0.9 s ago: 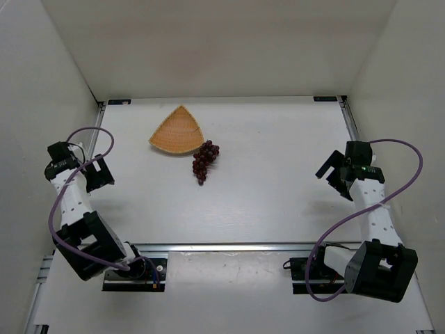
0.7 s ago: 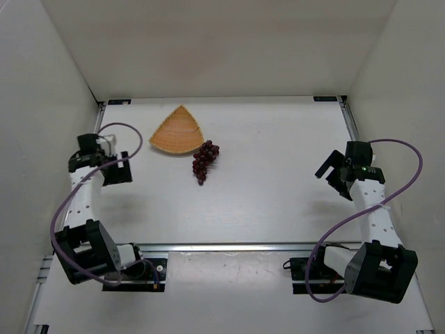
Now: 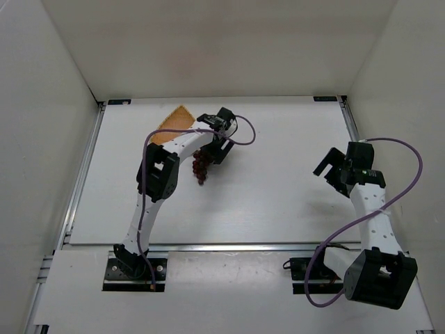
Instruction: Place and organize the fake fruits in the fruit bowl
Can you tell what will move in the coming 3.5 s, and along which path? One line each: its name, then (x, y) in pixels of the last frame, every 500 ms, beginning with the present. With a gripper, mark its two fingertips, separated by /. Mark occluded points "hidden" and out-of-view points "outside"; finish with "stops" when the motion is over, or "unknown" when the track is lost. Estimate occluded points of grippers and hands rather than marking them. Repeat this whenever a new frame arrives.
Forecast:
dark red grape bunch: (204, 160) (200, 162) (176, 145) (170, 139) stops
left gripper: (218, 163)/(204, 154) (211, 159)/(202, 154) (186, 138)/(178, 136) (179, 131)/(170, 130) (173, 120)/(157, 118) (123, 150)/(107, 152) (123, 182)/(107, 184) (124, 182)/(106, 184)
right gripper: (316, 174)/(328, 182) (287, 161)/(304, 166) (260, 155)/(277, 157) (242, 147)/(259, 148) (249, 151)/(265, 152) (294, 163)/(307, 167) (304, 168)/(317, 173) (304, 168)/(316, 173)

